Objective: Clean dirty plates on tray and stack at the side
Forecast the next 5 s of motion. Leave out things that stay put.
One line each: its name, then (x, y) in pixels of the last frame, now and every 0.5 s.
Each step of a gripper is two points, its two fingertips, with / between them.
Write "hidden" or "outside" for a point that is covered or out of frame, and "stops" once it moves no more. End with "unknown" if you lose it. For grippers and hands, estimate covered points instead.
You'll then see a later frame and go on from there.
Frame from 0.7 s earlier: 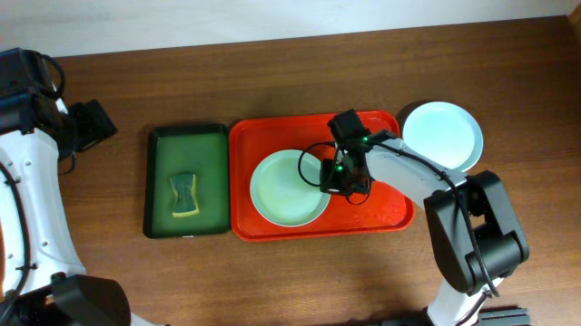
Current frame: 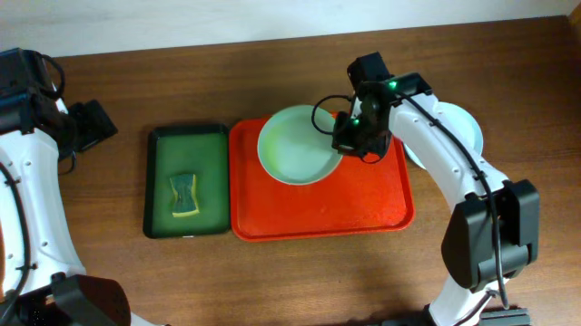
pale green plate: (300, 145) (258, 132) (215, 118) (190, 113) (204, 127) (344, 130) (445, 132) (443, 137) stops
robot's right gripper: (339, 151)/(339, 151) (258, 143)/(258, 143) (221, 122)/(221, 122) (216, 107)/(216, 107) (243, 118)/(243, 118) (424, 113)/(424, 113) (491, 153)/(492, 153) (461, 146)/(498, 167) (424, 146)/(465, 158) (431, 137)/(475, 149) (481, 197)/(556, 195)

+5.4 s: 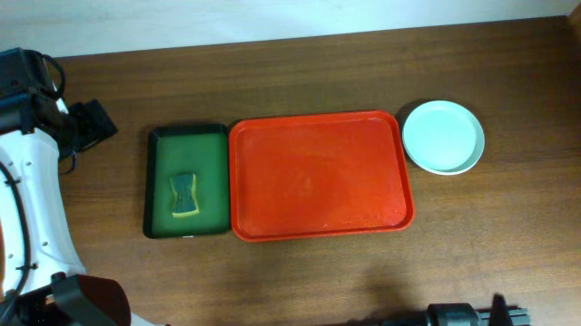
robot's left gripper: (60, 157)/(106, 129) (60, 157)/(106, 129) (60, 157)/(106, 129) (60, 157)/(106, 129) (60, 157)/(106, 129) (32, 154)/(84, 121) (14, 251)/(79, 208) (23, 220)/(91, 187) (51, 207)/(124, 209) (107, 203)/(162, 203) (139, 218)/(182, 210)
robot's right gripper: (498, 287)/outside (454, 195)/(531, 180) (408, 183)/(459, 176) (400, 192)/(448, 186) stops

